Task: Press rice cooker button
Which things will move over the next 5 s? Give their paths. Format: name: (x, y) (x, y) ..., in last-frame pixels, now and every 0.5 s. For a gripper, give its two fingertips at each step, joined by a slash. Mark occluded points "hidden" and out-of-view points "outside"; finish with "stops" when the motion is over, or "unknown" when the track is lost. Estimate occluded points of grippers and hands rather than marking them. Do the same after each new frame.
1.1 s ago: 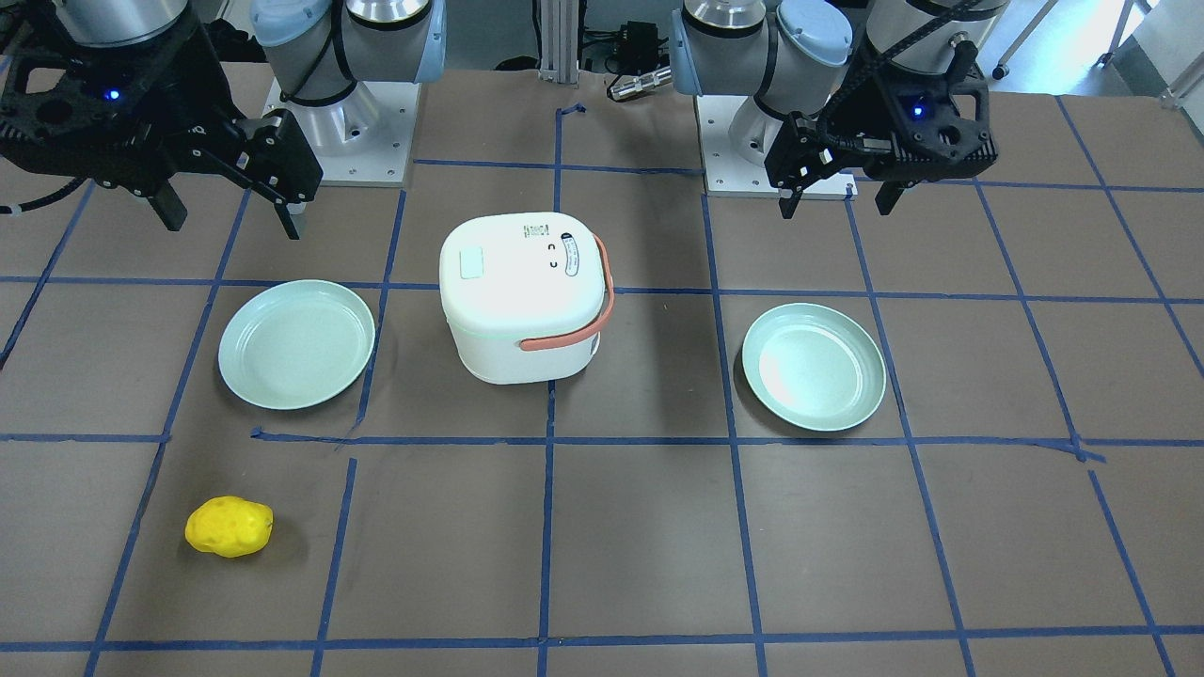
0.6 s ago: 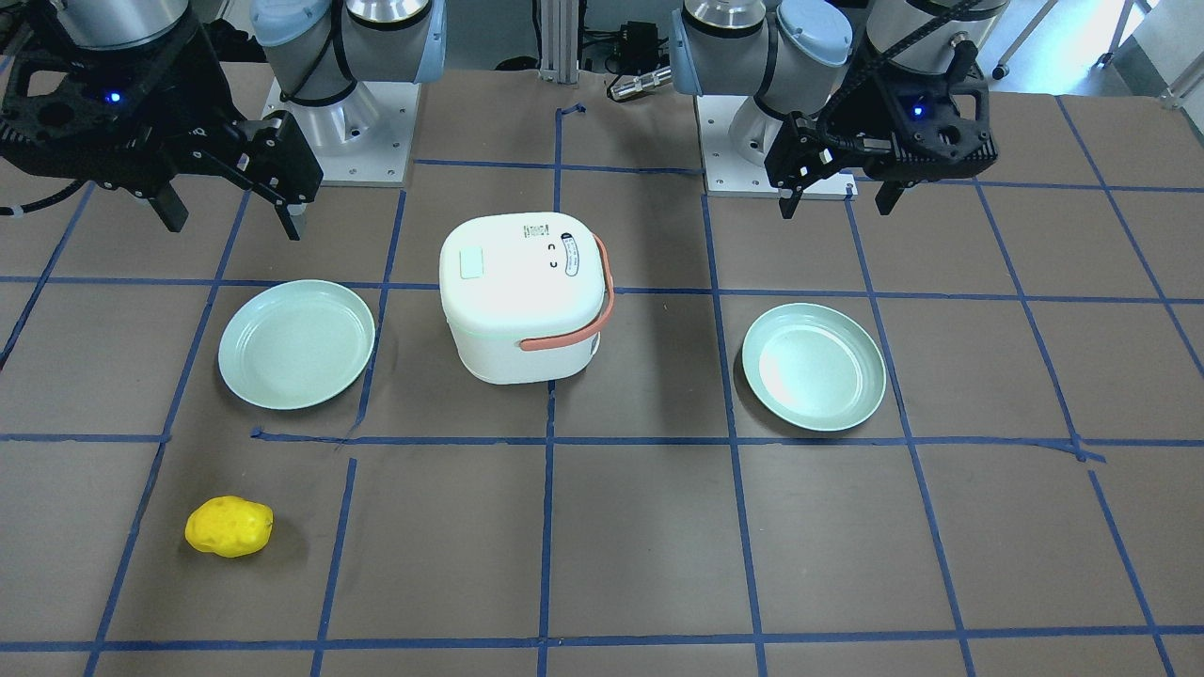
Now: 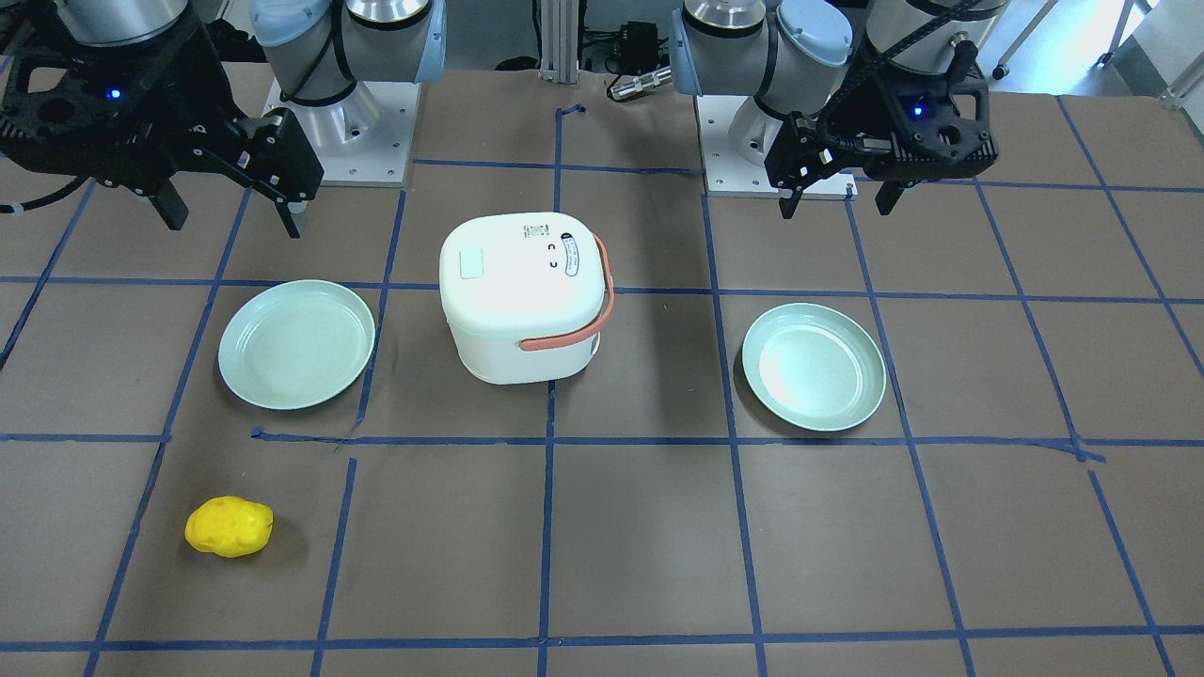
robot's right gripper: (294, 232)/(185, 222) (293, 233)/(191, 224) (292, 235)/(198, 226) (293, 234)/(197, 226) (292, 236)/(229, 231) (353, 250)/(353, 250) (452, 278)/(452, 278) (466, 279)/(466, 279) (461, 247)/(436, 245) (471, 228)/(422, 226) (476, 242)/(476, 242)

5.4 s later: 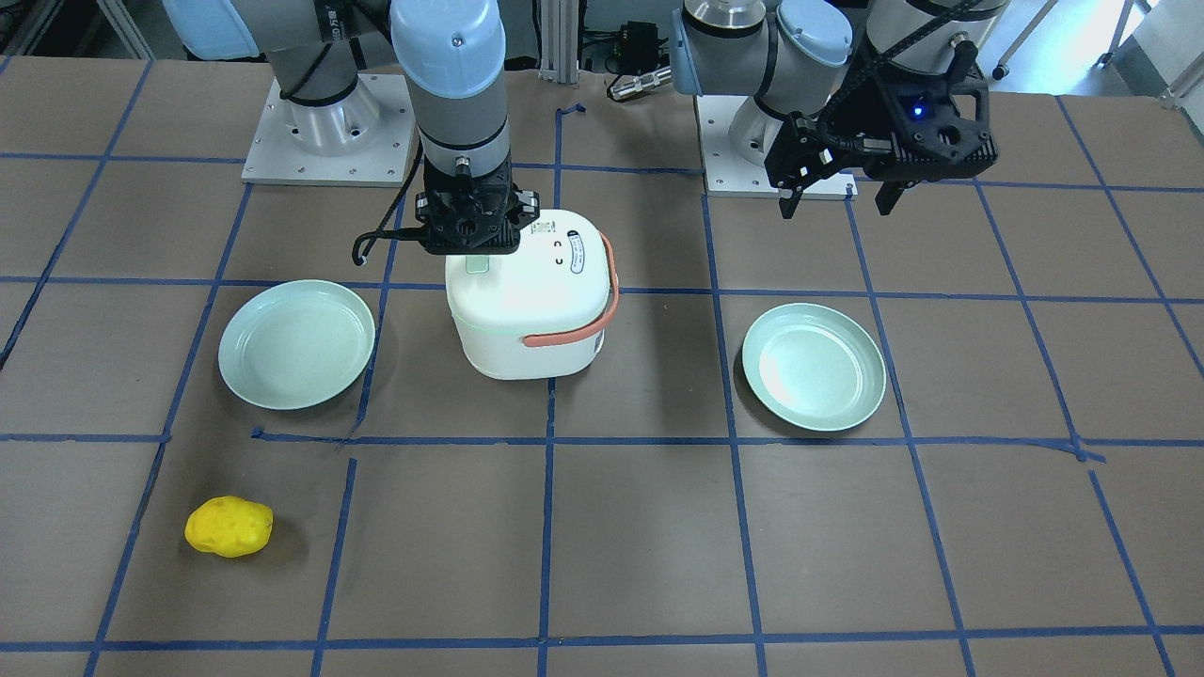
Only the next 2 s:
robot's right gripper: (482, 250)/(482, 250) (474, 260)/(474, 260) (479, 251)/(462, 250) (438, 207)/(355, 204) (282, 214)/(175, 201)

